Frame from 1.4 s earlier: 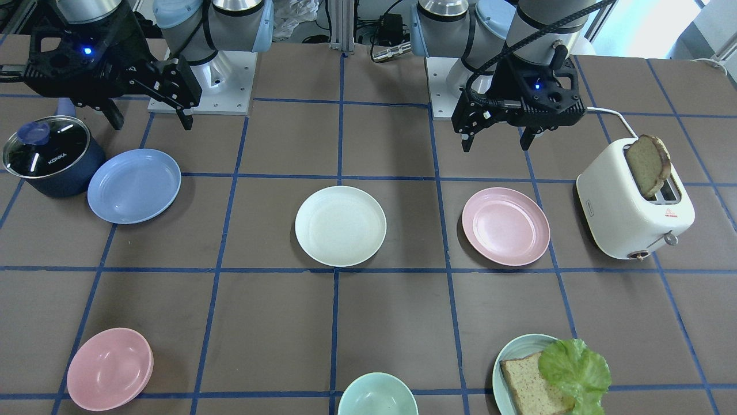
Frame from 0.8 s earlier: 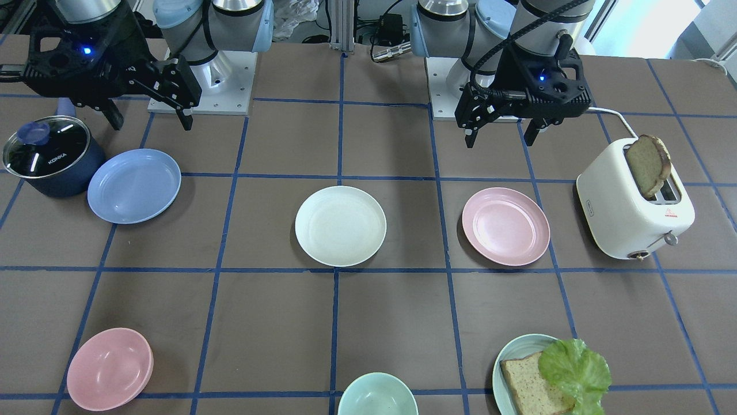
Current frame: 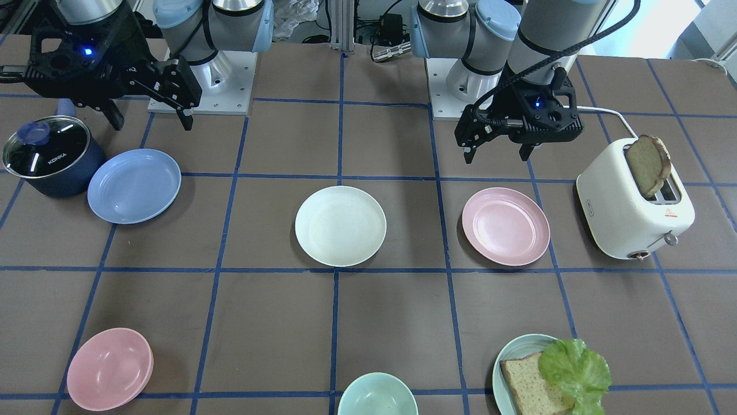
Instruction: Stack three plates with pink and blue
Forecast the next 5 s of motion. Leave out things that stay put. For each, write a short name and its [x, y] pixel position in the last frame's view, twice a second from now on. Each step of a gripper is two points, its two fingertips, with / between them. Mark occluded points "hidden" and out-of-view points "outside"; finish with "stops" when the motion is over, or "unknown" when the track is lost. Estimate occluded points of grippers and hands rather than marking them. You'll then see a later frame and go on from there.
pink plate: [506, 226] [506, 226] [506, 226] [506, 226] [506, 226] [506, 226] [506, 226] [506, 224] [506, 223] [503, 222] [488, 228]
robot's left gripper: [519, 159]/[469, 162] [509, 193]/[465, 197] [496, 199]/[460, 203] [488, 207]/[465, 210] [484, 211]/[461, 215] [480, 215]/[457, 218] [477, 217]/[454, 220] [473, 219]/[453, 220] [468, 221]/[455, 222] [464, 221]/[461, 221] [454, 221]/[452, 221]

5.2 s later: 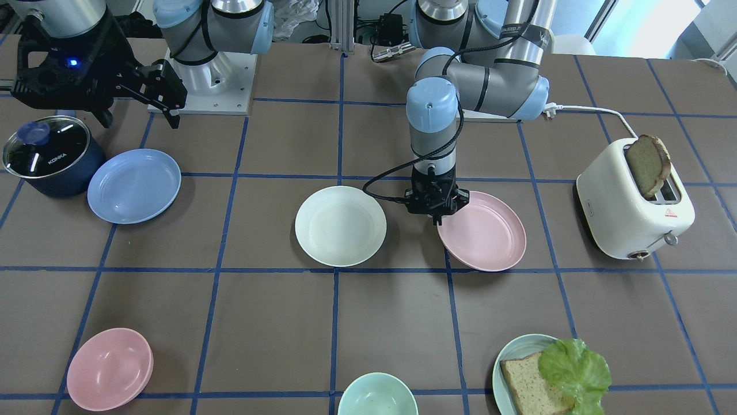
pink plate: [481, 231] [449, 225] [417, 221] [381, 230] [351, 235] [352, 221] [352, 207] [343, 214] [339, 220] stops
robot's left gripper: [440, 223]/[438, 223] [404, 222]/[402, 222] [372, 209]/[370, 209] [330, 215]/[328, 215] [309, 222]/[307, 222] [312, 213]/[310, 213] [309, 203]/[307, 204] [304, 211]/[302, 211] [296, 218]/[294, 219] stops
robot's right gripper: [174, 125]/[113, 124] [174, 125]/[112, 124] [171, 125]/[109, 124] [170, 125]/[108, 123] [168, 125]/[105, 123] [166, 127]/[103, 125] [132, 144]/[72, 146] [121, 164]/[69, 176] [113, 186]/[67, 204] [114, 191]/[76, 209] [112, 200]/[87, 213]

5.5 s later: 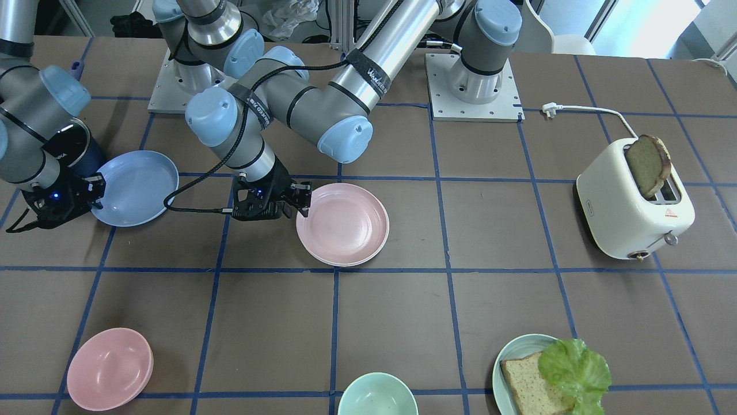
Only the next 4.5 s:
blue plate: [132, 188] [144, 190] [176, 193] [229, 193] [281, 195] [330, 202] [337, 214] [342, 221] stops
robot's left gripper: [303, 215]/[294, 216] [317, 201]/[279, 204] [336, 178]/[291, 180] [390, 158]/[338, 159] [454, 139]/[397, 140] [487, 127]/[430, 127] [491, 117]/[437, 116] [496, 112]/[442, 109] [493, 120]/[438, 114] [494, 118]/[439, 112]
robot's right gripper: [100, 206]/[94, 209] [106, 202]/[102, 204] [124, 201]/[121, 202] [164, 200]/[162, 201] [243, 195]/[240, 196] [287, 201]/[284, 202] [295, 206]/[290, 207] [310, 210]/[271, 218] [288, 196]/[237, 203] [230, 155]/[166, 158]

